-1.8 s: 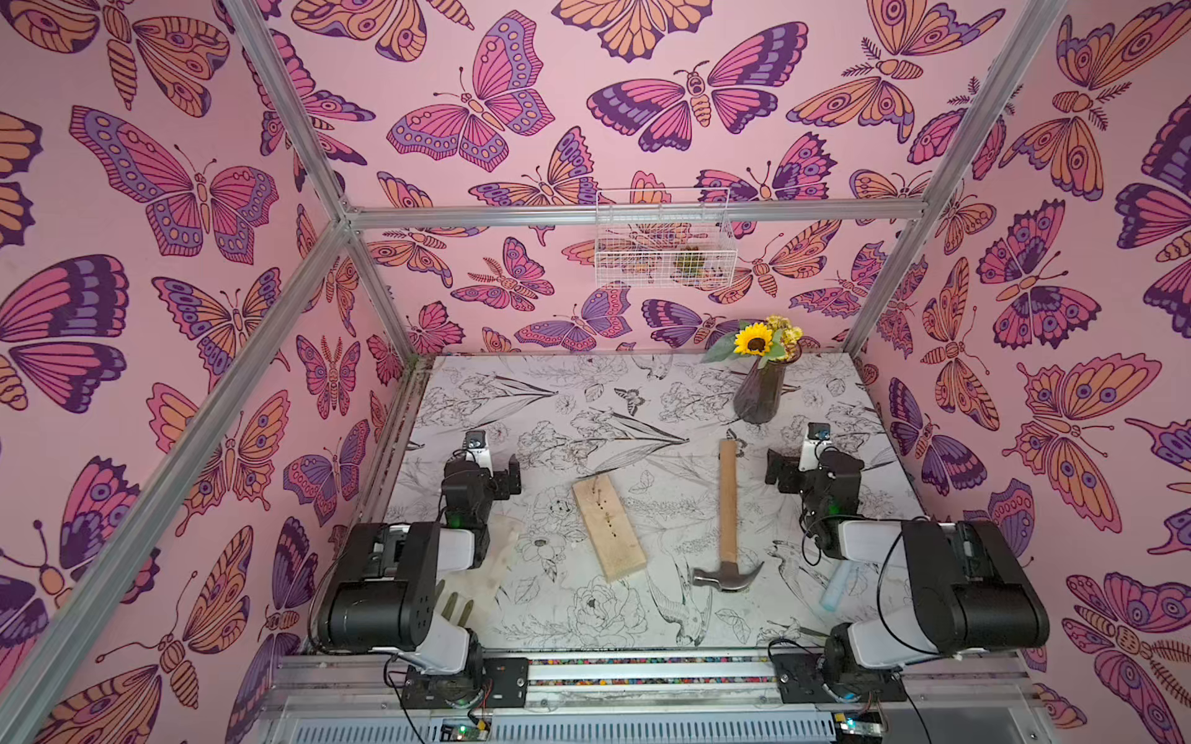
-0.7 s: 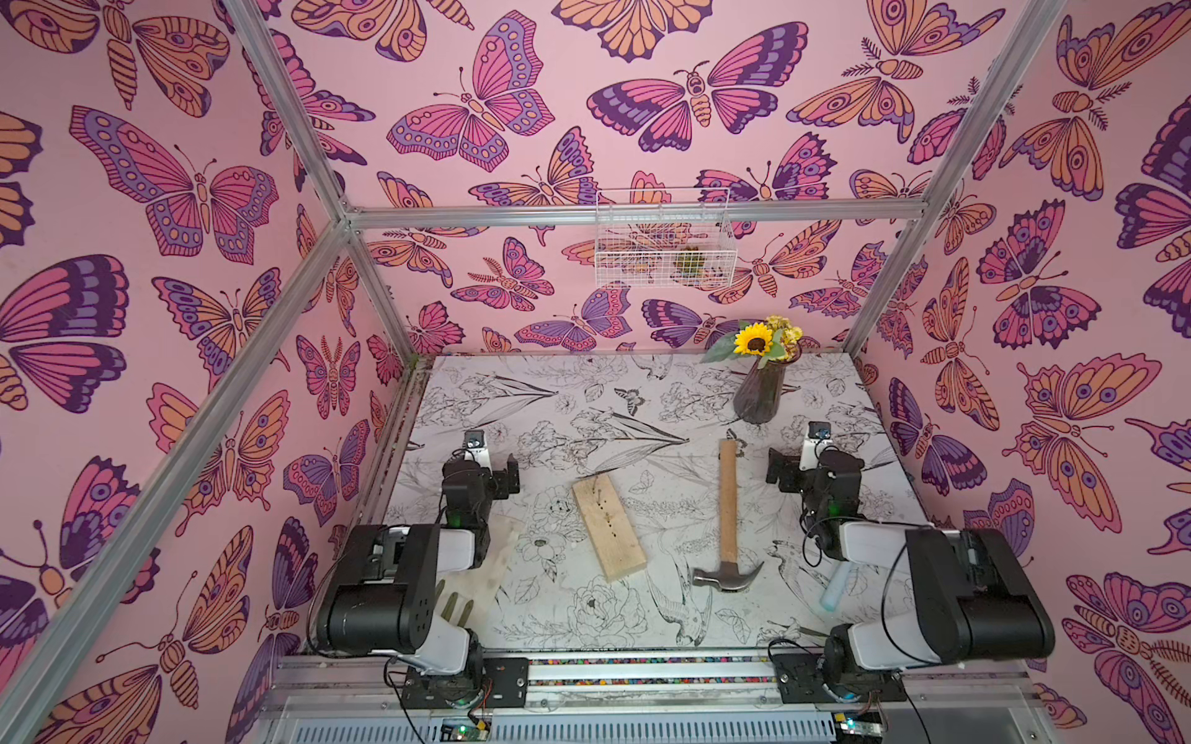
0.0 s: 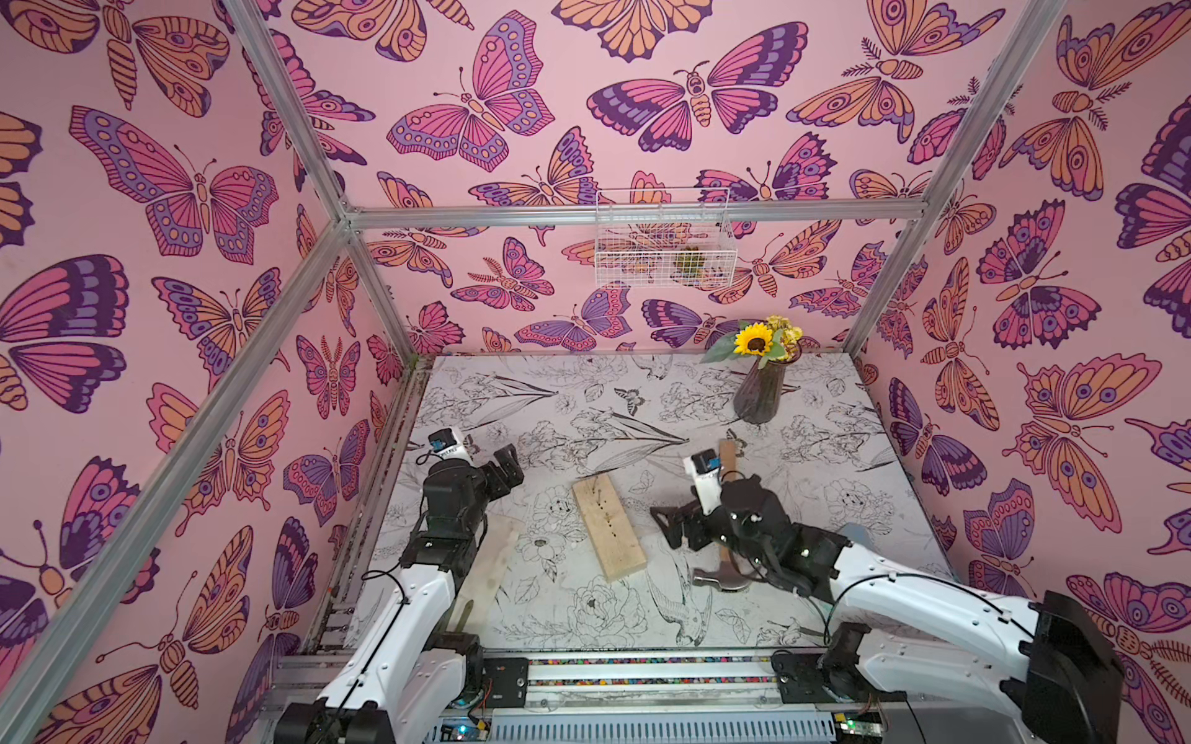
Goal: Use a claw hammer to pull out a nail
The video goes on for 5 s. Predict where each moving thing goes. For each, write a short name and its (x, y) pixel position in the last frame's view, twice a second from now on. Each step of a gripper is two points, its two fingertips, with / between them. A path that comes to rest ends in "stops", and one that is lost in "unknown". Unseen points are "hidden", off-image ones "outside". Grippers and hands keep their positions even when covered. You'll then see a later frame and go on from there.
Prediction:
wooden block with nails: (608, 525) (608, 525) (608, 520) (608, 513) (609, 505) (612, 488) stops
claw hammer with wooden handle: (728, 523) (728, 523) (728, 523) (728, 523) (728, 523) (728, 523) (728, 523) (728, 523) (720, 524) (703, 527) (702, 522)
small metal nail: (612, 526) (612, 526) (612, 520) (612, 511) (614, 502) (617, 480) (618, 472) (618, 472) (618, 472) hidden hidden
robot's left gripper: (471, 466)/(511, 447) (484, 481)/(522, 462) (485, 481)/(524, 463) (485, 481)/(524, 463) (486, 481)/(525, 464) (493, 482)/(530, 464) (527, 477)/(566, 469) (551, 477)/(592, 480) (566, 474)/(603, 477) (631, 459)/(662, 465) (679, 451)/(692, 454)
robot's right gripper: (653, 509)/(692, 490) (611, 608)/(645, 565) (619, 572)/(661, 542) (632, 550)/(675, 523) (615, 556)/(655, 528) (648, 515)/(690, 497) (682, 488)/(724, 483) (717, 506)/(743, 510) (705, 503)/(720, 503) (685, 507)/(700, 502) (686, 510)/(699, 503)

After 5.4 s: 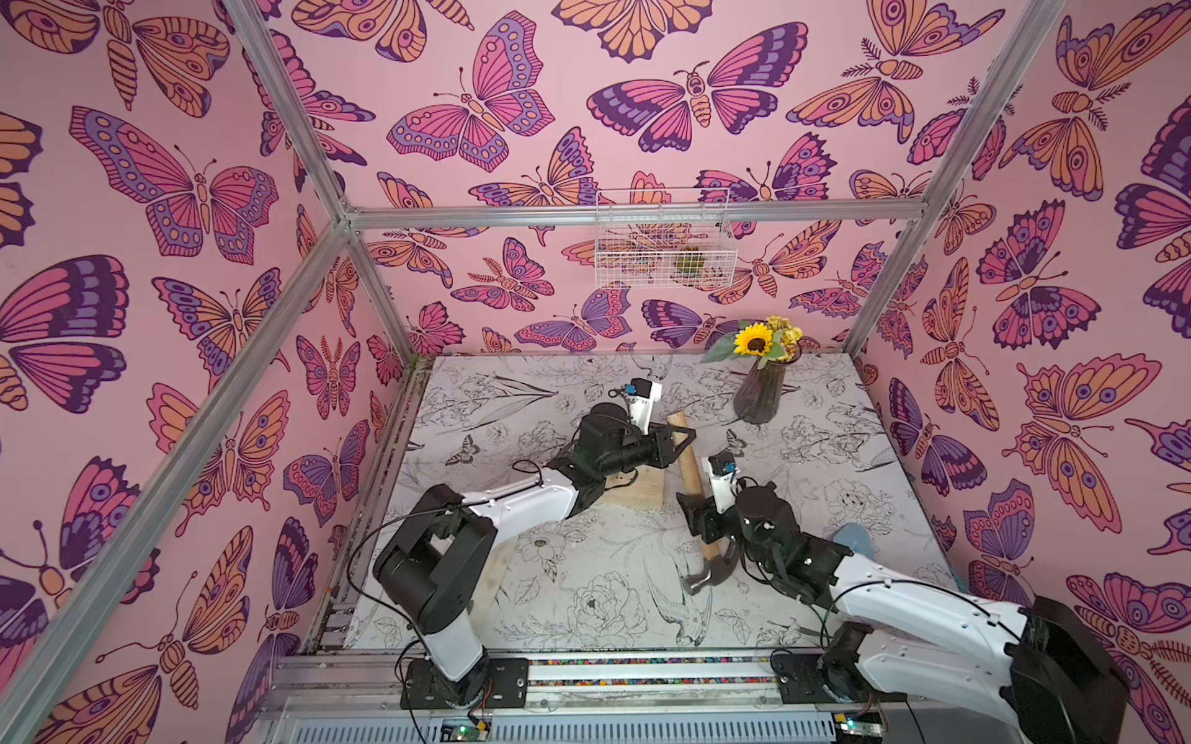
claw hammer with wooden handle: (698, 510) (689, 505) (678, 498) (675, 493) (685, 498) (679, 505) (672, 511) (666, 510) stops
robot's left gripper: (689, 432)/(696, 433) (679, 432)/(690, 433) (663, 429)/(675, 429) (620, 413)/(649, 411) (621, 437)/(646, 464) (655, 443)/(666, 469) (669, 452)/(669, 461) (671, 448)/(674, 458) (670, 444)/(676, 459) (626, 452)/(642, 486) (633, 510)/(645, 543)
robot's right gripper: (678, 495)/(709, 481) (676, 489)/(713, 477) (665, 478)/(683, 473) (661, 475)/(673, 470) (663, 492)/(671, 484) (655, 518)/(660, 508) (654, 520)/(658, 508) (652, 509)/(664, 485) (642, 496)/(646, 484) stops

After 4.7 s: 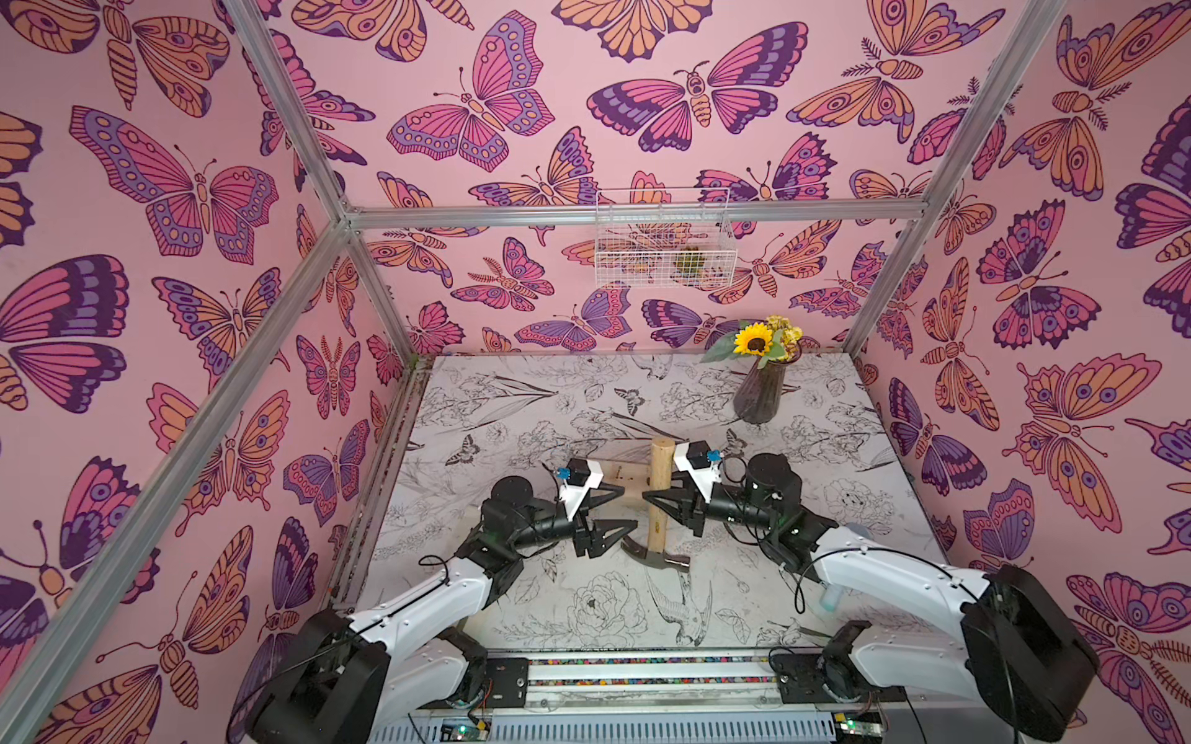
claw hammer with wooden handle: (659, 510) (659, 512) (659, 511) (656, 503) (655, 497) (655, 497) (650, 495) (654, 471) (646, 446) hidden hidden
robot's left gripper: (624, 491)/(636, 522) (642, 506)/(653, 536) (666, 512)/(669, 528) (663, 507)/(666, 517) (661, 503)/(665, 512) (661, 503)/(664, 513) (654, 484)/(665, 511) (590, 462)/(612, 480) (540, 449)/(562, 445) (552, 466)/(567, 460) (561, 469)/(573, 464)
robot's right gripper: (643, 495)/(647, 483) (643, 503)/(645, 491) (645, 498)/(648, 486) (644, 477)/(656, 459) (633, 445)/(666, 433) (639, 438)/(657, 433) (633, 440)/(652, 434) (635, 433)/(654, 424) (609, 394)/(627, 384) (590, 393)/(606, 383) (583, 392)/(599, 382)

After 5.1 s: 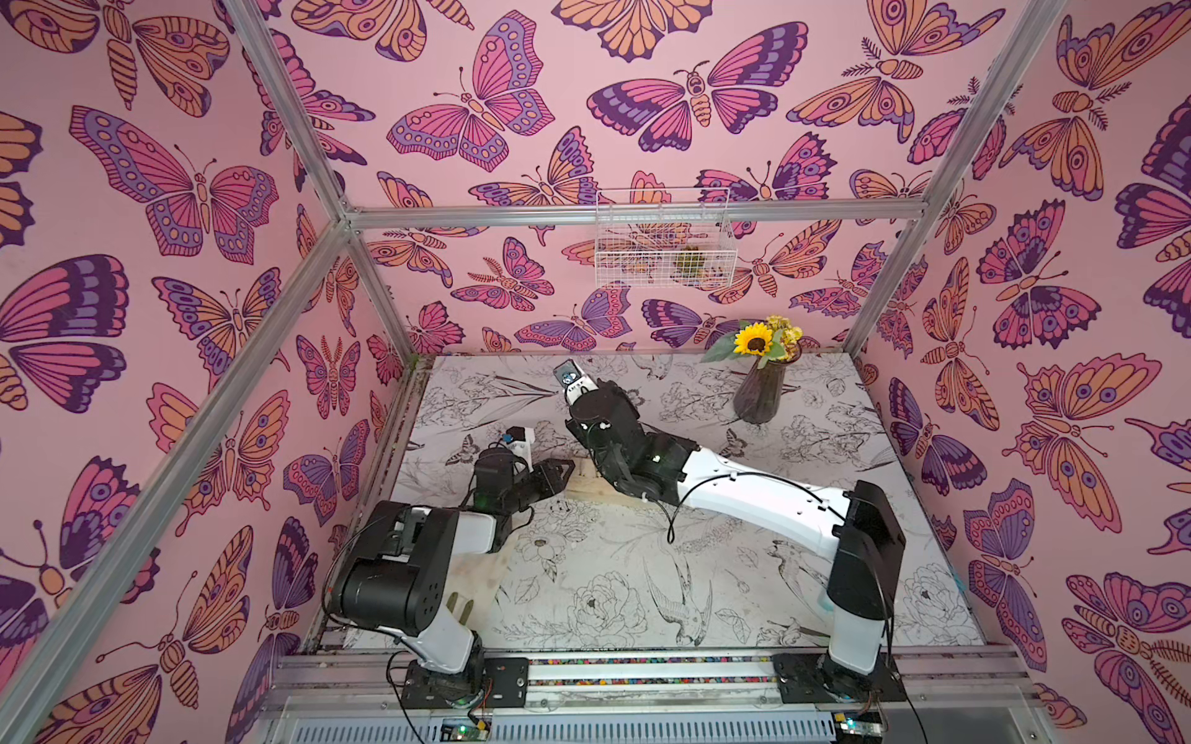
wooden block with nails: (616, 482) (615, 480) (614, 478) (614, 478) (614, 478) (614, 478) (612, 478) (605, 478) (588, 476) stops
claw hammer with wooden handle: hidden hidden (643, 432) (645, 432) (648, 432) (652, 432) (661, 432) (666, 438) (664, 446) (667, 447) (678, 457)
robot's left gripper: (562, 469)/(574, 464) (568, 471)/(578, 468) (571, 473)/(580, 470) (570, 459)/(580, 457) (573, 465)/(581, 464) (577, 471)/(582, 470) (577, 478)/(582, 478) (576, 489)/(581, 488) (575, 483)/(580, 483) (582, 485)/(592, 491) (602, 496)/(610, 507)
robot's right gripper: (582, 391)/(598, 381) (606, 377)/(624, 371) (624, 371)/(642, 367) (628, 371)/(646, 366) (633, 370)/(651, 366) (645, 369)/(663, 366) (666, 369)/(684, 368) (680, 372)/(696, 373) (687, 382)/(701, 385) (681, 381)/(696, 383) (684, 392)/(699, 392)

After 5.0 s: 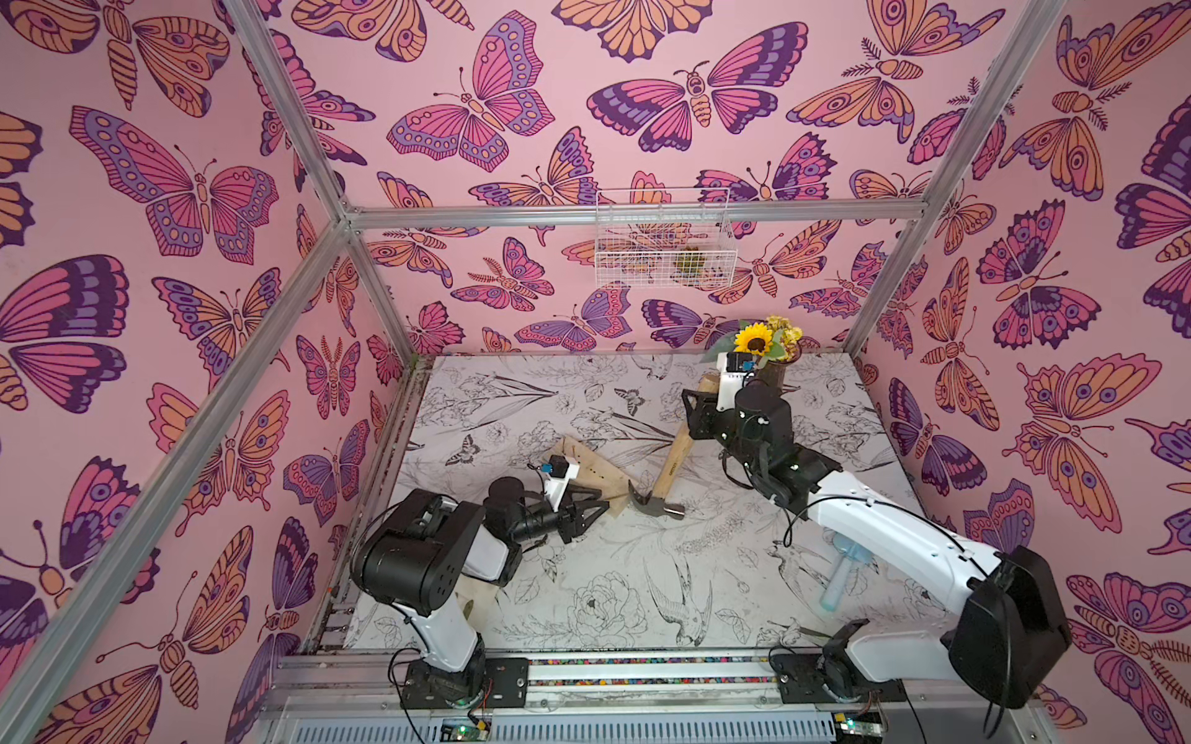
claw hammer with wooden handle: (677, 458) (681, 456) (683, 454) (681, 452) (676, 465) (692, 486) (717, 489) stops
small metal nail: (631, 484) (633, 482) (633, 482) (640, 461) (635, 474) (658, 495) (676, 503) (676, 506) hidden hidden hidden
robot's left gripper: (602, 495)/(609, 506) (619, 493)/(628, 506) (621, 487)/(629, 498) (629, 487)/(629, 488) (614, 466)/(621, 474) (622, 468)/(629, 477) (651, 504)/(655, 521) (670, 502)/(672, 518) (668, 498)/(671, 511) (668, 506)/(669, 508) (650, 480)/(651, 482)
robot's right gripper: (684, 392)/(698, 392) (690, 392)/(704, 392) (692, 392)/(705, 392) (693, 393)/(703, 393) (681, 403)/(689, 400) (678, 438)/(684, 428) (709, 449)/(711, 437) stops

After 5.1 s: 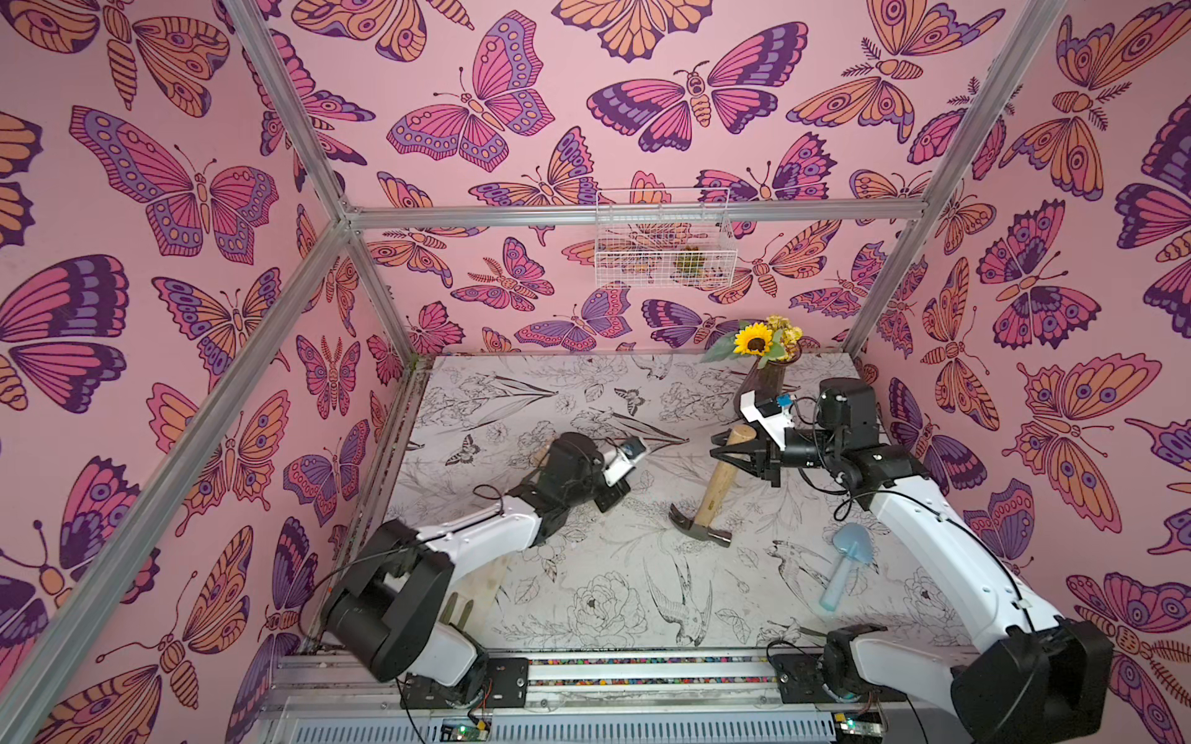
wooden block with nails: (581, 474) (581, 474) (581, 474) (581, 474) (585, 476) (592, 480) (607, 483) stops
claw hammer with wooden handle: (717, 493) (714, 496) (713, 497) (712, 498) (710, 506) (709, 515) (706, 523) (700, 527) (692, 524) (686, 521) (683, 519)
robot's left gripper: (632, 466)/(633, 468) (505, 448)/(507, 447) (498, 473)/(499, 472) (498, 473)/(511, 467) (528, 438)/(534, 434) (539, 470)/(544, 467) (560, 481)/(566, 477) (584, 479)/(612, 482) (656, 495)/(674, 530) (689, 503)/(700, 534) (695, 516)/(699, 528)
robot's right gripper: (711, 452)/(712, 440) (702, 457)/(705, 445) (703, 457)/(706, 445) (703, 457)/(706, 445) (694, 476)/(696, 463) (697, 491)/(698, 477) (701, 501)/(702, 487) (684, 503)/(684, 488) (669, 500)/(667, 485) (668, 501)/(666, 487) (665, 493)/(666, 468)

